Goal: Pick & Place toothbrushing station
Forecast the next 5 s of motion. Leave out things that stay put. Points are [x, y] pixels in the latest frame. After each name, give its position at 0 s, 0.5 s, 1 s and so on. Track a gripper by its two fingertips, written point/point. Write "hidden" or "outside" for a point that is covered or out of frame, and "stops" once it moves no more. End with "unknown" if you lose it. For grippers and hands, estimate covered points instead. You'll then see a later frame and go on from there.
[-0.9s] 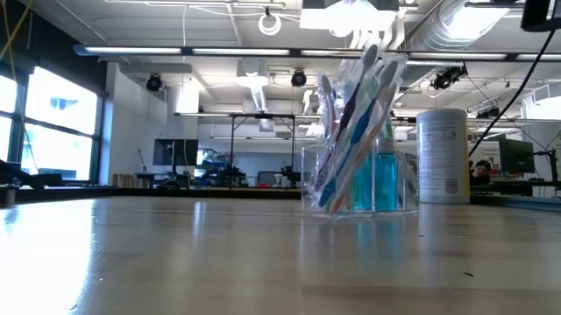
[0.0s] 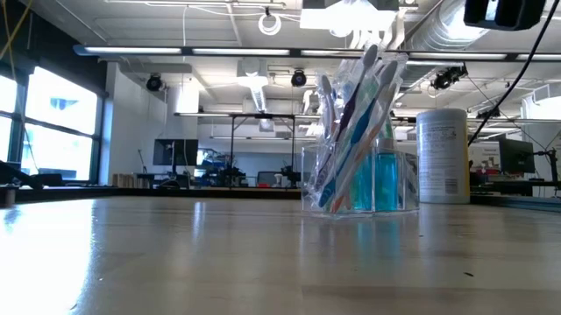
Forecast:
wrapped green and white toothbrush: hidden hidden hidden hidden hidden [426, 3] [406, 38] [401, 81] [394, 115] [393, 122] [391, 126]
robot's right gripper: outside outside outside outside outside outside [403, 20]/[402, 21] [393, 64]/[393, 66] [386, 97]/[386, 98] [383, 108]/[384, 110] [382, 102]/[384, 109]

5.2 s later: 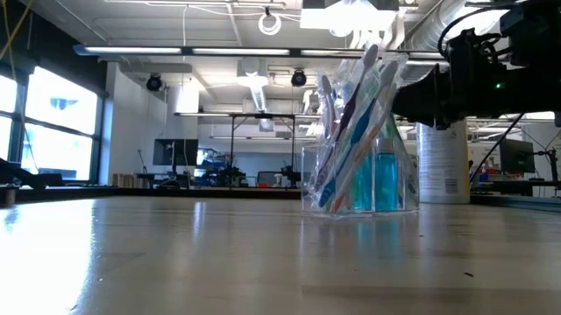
robot's left gripper: outside outside [171, 39]/[172, 40] [147, 55]/[147, 55] [141, 78]/[141, 78] [118, 80]/[118, 80] [93, 45]/[93, 45] [89, 67]/[89, 67] [72, 48]/[72, 48] [94, 57]/[94, 57] [92, 54]/[92, 54]
robot's right gripper: [383, 99]/[384, 107] [414, 60]/[413, 70] [439, 53]/[437, 58] [428, 64]/[428, 64] [428, 87]/[428, 87] stops

